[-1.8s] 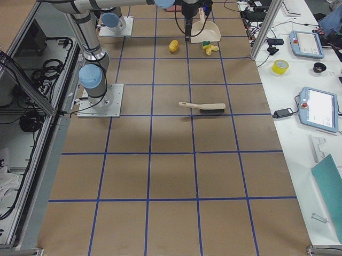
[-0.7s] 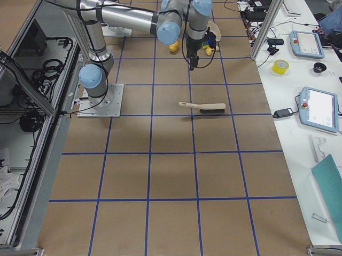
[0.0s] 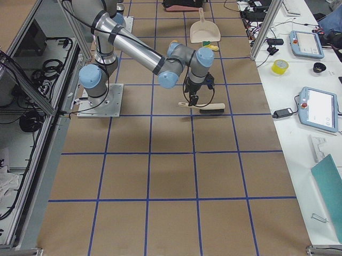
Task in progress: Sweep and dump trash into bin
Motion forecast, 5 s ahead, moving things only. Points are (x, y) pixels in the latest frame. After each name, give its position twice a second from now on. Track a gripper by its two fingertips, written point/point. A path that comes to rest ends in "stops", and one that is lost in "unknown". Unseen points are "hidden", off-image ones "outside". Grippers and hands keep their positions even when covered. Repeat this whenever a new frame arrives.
beige hand brush with black bristles: (204, 107) (204, 107) (205, 106) (205, 105) (204, 97) (202, 76) (200, 60) (197, 45) (195, 30) (184, 35) (172, 43)
beige dustpan: (205, 30) (205, 30) (205, 30) (205, 30) (205, 30) (205, 31) (204, 31) (203, 32) (203, 32) (196, 30) (189, 29)
green and yellow sponge piece: (206, 44) (206, 44) (206, 44) (206, 44) (206, 44) (206, 44) (205, 41) (204, 38) (202, 35) (196, 32) (188, 29)
curved yellow bread piece: (212, 50) (212, 50) (212, 50) (212, 50) (212, 50) (212, 50) (211, 46) (211, 43) (211, 40) (204, 38) (197, 37)
robot's left gripper: (207, 6)/(197, 8) (205, 13)/(195, 13) (205, 16)/(195, 16) (204, 16)/(196, 16) (203, 17)/(198, 17) (202, 19)/(199, 19) (202, 19)/(198, 19) (202, 19)/(198, 19) (202, 19)/(198, 19) (199, 16)/(196, 16) (190, 12)/(186, 12)
robot's right gripper: (185, 95)/(188, 108) (181, 100)/(183, 111) (182, 104)/(183, 109) (183, 105)/(183, 108) (183, 97)/(183, 100) (182, 75)/(182, 77) (181, 57)/(182, 59) (180, 41)/(180, 44) (177, 30)/(178, 32) (169, 28)/(169, 30) (154, 33)/(152, 34)

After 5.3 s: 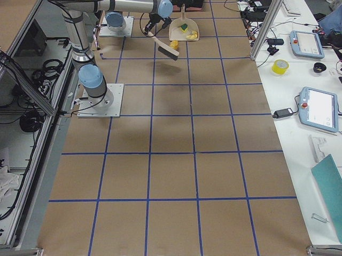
beige hand brush with black bristles: (165, 48) (171, 43) (177, 34) (183, 28) (193, 35) (208, 55) (216, 84) (215, 94) (213, 100) (211, 107) (210, 108)
beige dustpan: (184, 28) (179, 30) (177, 30) (179, 30) (181, 29) (185, 23) (192, 6) hidden hidden hidden hidden
yellow potato-shaped toy: (174, 46) (175, 40) (172, 34) (169, 31) (170, 31) hidden (182, 3) hidden hidden hidden hidden
curved yellow bread piece: (192, 36) (186, 36) (182, 35) (181, 32) (181, 32) hidden (193, 2) hidden hidden hidden hidden
robot's left gripper: (183, 14)/(179, 14) (176, 15)/(173, 15) (177, 15)/(173, 15) (179, 13)/(175, 13) (179, 13)/(175, 13) (180, 11)/(177, 11) outside outside outside outside outside
robot's right gripper: (146, 33)/(144, 35) (151, 33)/(150, 35) (161, 23)/(161, 26) (163, 23)/(163, 26) (173, 28)/(173, 31) (187, 48)/(187, 51) (195, 80)/(195, 83) (195, 98)/(195, 102) (191, 103)/(191, 107) (188, 105)/(188, 109) (188, 105)/(188, 109)

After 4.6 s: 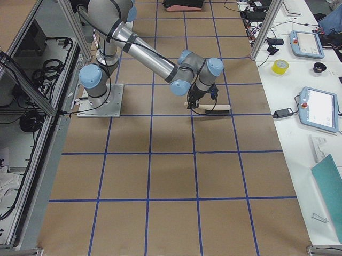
robot's left gripper: outside outside outside outside outside outside outside outside (202, 4)/(198, 4) (202, 17)/(198, 17) (202, 17)/(198, 17)
robot's right gripper: (188, 105)/(188, 109) (188, 104)/(189, 110) (189, 102)/(190, 111) (195, 97)/(198, 109) (194, 77)/(198, 89) (187, 45)/(190, 56) (181, 27)/(183, 37) stops

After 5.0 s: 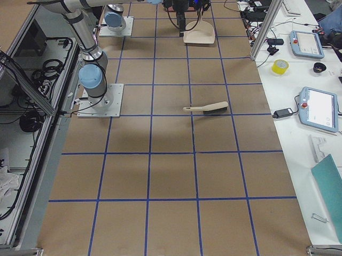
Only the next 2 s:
robot's left gripper: (202, 17)/(198, 17) (203, 18)/(199, 17) (202, 17)/(198, 16) (204, 11)/(196, 11) (203, 3)/(193, 6)

